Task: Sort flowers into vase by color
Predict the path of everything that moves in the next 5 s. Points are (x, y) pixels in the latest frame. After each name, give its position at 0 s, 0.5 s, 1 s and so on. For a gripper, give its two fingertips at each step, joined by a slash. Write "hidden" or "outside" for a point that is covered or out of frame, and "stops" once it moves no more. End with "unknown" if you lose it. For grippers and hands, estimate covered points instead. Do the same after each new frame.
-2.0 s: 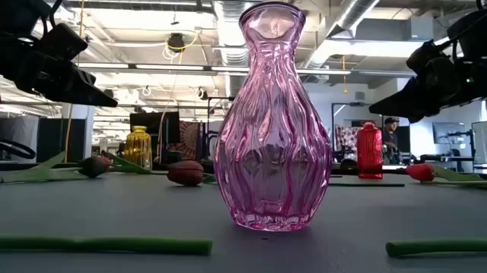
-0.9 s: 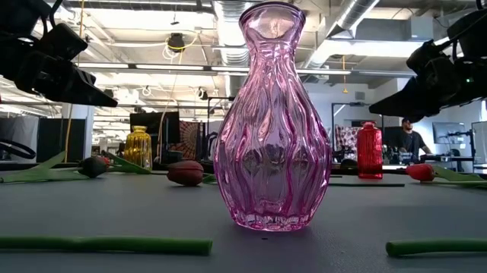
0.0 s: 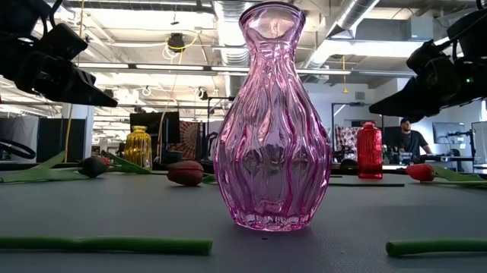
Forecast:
dark purple tulip: (52, 170) (52, 170) (52, 170) (52, 170) (52, 170) (52, 170) (52, 170) (52, 170) (52, 170) (53, 170) (64, 163)
robot's left gripper: (115, 105)/(115, 105) (115, 105)/(115, 105) (115, 100)/(115, 100) (130, 69)/(130, 69) (139, 57)/(139, 57) (165, 52)/(165, 51) (120, 75)/(125, 64) (48, 109)/(53, 107) (30, 131)/(34, 137) (0, 178)/(7, 185) outside/(0, 191)
robot's right gripper: (370, 113)/(369, 114) (370, 113)/(369, 114) (370, 113)/(369, 114) (370, 113)/(369, 114) (365, 99)/(365, 101) (361, 53)/(360, 56) (341, 44)/(340, 50) (323, 69)/(322, 75) (316, 71)/(315, 78) stops

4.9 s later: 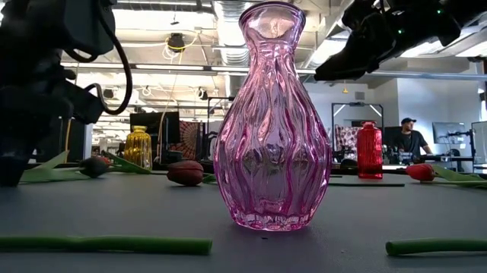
dark purple tulip: (55, 170) (103, 135) (129, 104) (142, 75) (153, 53) (154, 68) (149, 86) (149, 93) (156, 92) (157, 105) (161, 102)
robot's left gripper: outside (77, 161)/(77, 161) (164, 68)/(164, 68) (162, 41)/(162, 41) (156, 52)/(156, 52) (156, 64)/(156, 64) (151, 90)/(151, 90) (150, 97)/(150, 97) (150, 98)/(154, 98) (141, 102)/(150, 99) (140, 96)/(146, 87)

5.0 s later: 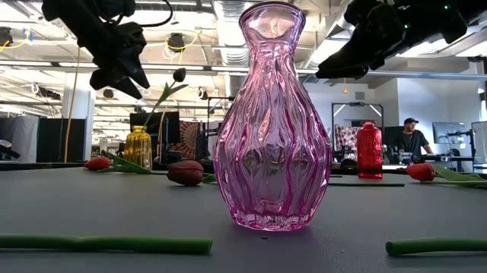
dark purple tulip: (283, 173) (283, 173) (283, 173) (283, 173) (283, 173) (272, 133) (257, 83) hidden hidden hidden hidden
robot's left gripper: (140, 96)/(146, 87) (150, 77)/(151, 64) (165, 70)/(164, 58) (167, 94)/(166, 87) (172, 91)/(171, 84) (172, 92)/(171, 84) (202, 64)/(203, 54) (208, 27)/(212, 12) (242, 5)/outside outside outside
robot's right gripper: (319, 68)/(317, 75) (312, 64)/(310, 72) (275, 119)/(278, 119) (274, 161)/(277, 159) (276, 178)/(278, 176) (273, 156)/(273, 156) (268, 88)/(268, 88) (256, 10)/(256, 10) outside (250, 0)/(250, 1) (250, 1)/(250, 2)

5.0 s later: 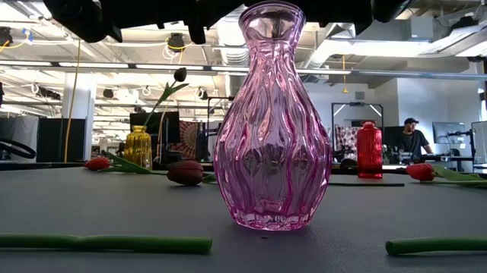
dark purple tulip: hidden hidden hidden (187, 36) (155, 35) (142, 39) (141, 49) (147, 64) (153, 80) (160, 96) (160, 96)
robot's left gripper: outside outside outside (204, 8)/(204, 8) (153, 27)/(153, 27) (143, 40)/(143, 40) (143, 52)/(143, 52) (145, 71)/(145, 71) (148, 88)/(149, 88) (144, 97)/(152, 96) (155, 86)/(160, 78)
robot's right gripper: (250, 1)/(250, 2) outside/(249, 2) outside/(248, 12) (257, 12)/(252, 30) (258, 15)/(253, 33) (258, 17)/(254, 35) (258, 18)/(254, 35) (259, 21)/(254, 38) (260, 25)/(256, 43) (262, 29)/(257, 47) (262, 22)/(257, 43)

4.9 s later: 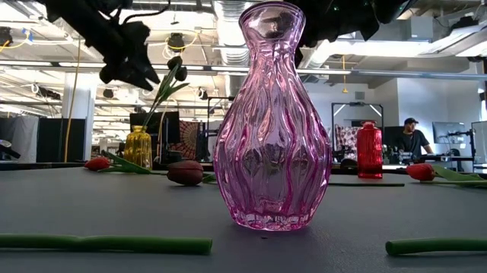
dark purple tulip: (468, 182) (468, 182) (468, 182) (468, 182) (468, 182) (468, 182) (468, 182) (463, 182) (458, 182) (430, 87) hidden
green flower stem: (437, 247) (437, 247) (437, 247) (437, 247) (437, 247) (437, 247) (437, 247) (437, 247) (438, 247) (426, 237) (426, 237)
robot's left gripper: (153, 88)/(159, 81) (156, 78)/(158, 67) (146, 63)/(145, 50) (149, 58)/(140, 42) (161, 92)/(145, 77) (177, 114)/(163, 104) (191, 112)/(180, 103) (193, 113)/(184, 104) (193, 113)/(184, 104) (194, 112)/(185, 103) (232, 46)/(223, 32)
robot's right gripper: (262, 26)/(257, 46) (267, 1)/(258, 28) outside/(273, 12) outside/(275, 21) (373, 25)/(341, 57) outside/(451, 133) outside/(468, 160) outside/(462, 185) (481, 185)/(468, 184) (406, 118)/(405, 118) outside

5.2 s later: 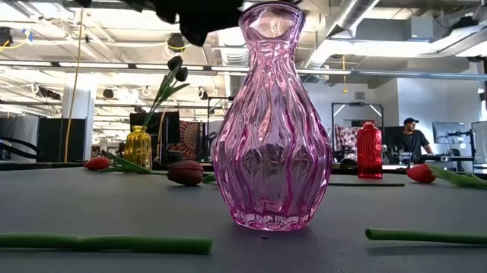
dark purple tulip: hidden (241, 36) (242, 35) (239, 36) (221, 34) (180, 27) (151, 35) (131, 53) (133, 59) (135, 63) (135, 64)
robot's left gripper: (248, 20)/(244, 6) (254, 7)/outside outside outside outside outside (157, 30)/(157, 30) (137, 64)/(137, 64) (136, 70)/(136, 70) (139, 79)/(139, 79) (138, 77)/(138, 77)
robot's right gripper: outside outside outside outside outside (277, 31)/(271, 42) (309, 22)/(305, 29) (337, 5)/(331, 12) (335, 10)/(329, 17) stops

